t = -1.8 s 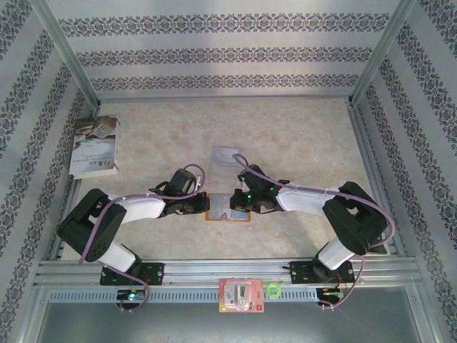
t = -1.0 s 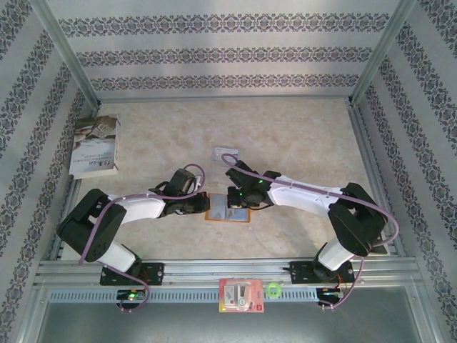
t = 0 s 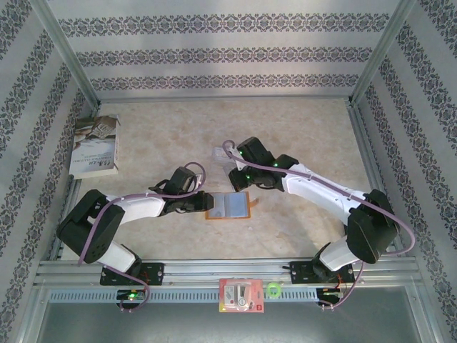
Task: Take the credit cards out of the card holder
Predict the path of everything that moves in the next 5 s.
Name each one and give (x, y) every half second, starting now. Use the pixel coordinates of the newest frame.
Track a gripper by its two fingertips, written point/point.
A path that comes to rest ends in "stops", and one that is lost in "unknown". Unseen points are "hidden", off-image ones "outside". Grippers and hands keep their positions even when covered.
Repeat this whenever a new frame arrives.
white patterned credit card: (236, 179) (228, 160) (226, 155) stops
robot's left gripper: (209, 205)/(214, 204) (191, 188)/(211, 186) (172, 195)/(193, 190) (171, 199)/(193, 193) (171, 198)/(192, 193) (167, 201)/(187, 194) (166, 200)/(185, 193) (166, 202)/(185, 195) (183, 204)/(190, 202) (205, 207)/(206, 207) (208, 208)/(209, 208)
robot's right gripper: (233, 178)/(233, 178) (224, 153)/(224, 153) (229, 145)/(229, 145) (229, 152)/(229, 152) (222, 145)/(227, 138) (217, 196)/(225, 190) (209, 213)/(216, 206) (211, 213)/(215, 209) (213, 212)/(213, 212) (213, 204)/(213, 204) (216, 206)/(216, 206)

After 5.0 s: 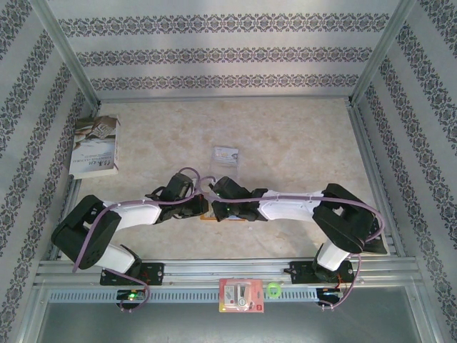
orange card holder: (224, 207) (231, 210) stops
white patterned credit card: (214, 207) (221, 210) (222, 210) (223, 211) (224, 211) (224, 211) (224, 211) (224, 211) (232, 211) (238, 211) (238, 211)
robot's left gripper: (208, 208)/(209, 208) (210, 210)/(211, 210) (210, 211)/(210, 211) (208, 210)/(209, 210) (214, 205)/(218, 205) (214, 209)/(216, 209) stops
robot's right gripper: (216, 206)/(216, 206) (240, 208)/(248, 206) (227, 209)/(232, 208) (243, 219)/(245, 219) (229, 204)/(233, 204) (229, 208)/(233, 208) (230, 210)/(233, 210) (229, 210)/(231, 211) (236, 210)/(236, 210) (242, 206)/(242, 206) (235, 207)/(238, 206)

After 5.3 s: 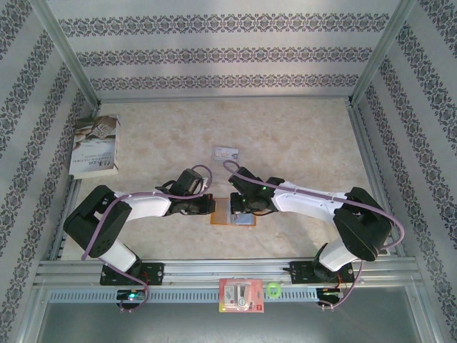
white patterned credit card: (238, 210) (242, 188) (246, 166) (232, 157) (226, 153) stops
robot's left gripper: (215, 208)/(215, 208) (214, 207)/(217, 207) (210, 192)/(222, 191) (186, 188)/(205, 186) (172, 192)/(193, 189) (171, 194)/(193, 190) (171, 196)/(193, 192) (171, 196)/(193, 192) (172, 197)/(193, 193) (166, 190)/(189, 185) (145, 162)/(170, 157)
robot's right gripper: (236, 207)/(236, 207) (243, 190)/(244, 190) (244, 158)/(244, 158) (228, 149)/(228, 149) (226, 147)/(226, 146) (231, 149)/(231, 149) (228, 149)/(228, 149) (227, 150)/(227, 149) (224, 151)/(226, 144) (226, 137)/(239, 125) (251, 137)/(278, 134)

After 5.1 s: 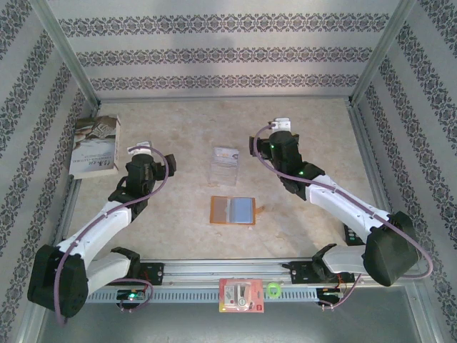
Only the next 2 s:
robot's left gripper: (142, 161)/(168, 156) (128, 161)/(153, 158) (132, 163)/(156, 161) stops
robot's right gripper: (257, 137)/(284, 136) (279, 142)/(306, 146) (317, 158)/(343, 166) (305, 157)/(330, 161) (302, 153)/(327, 156)

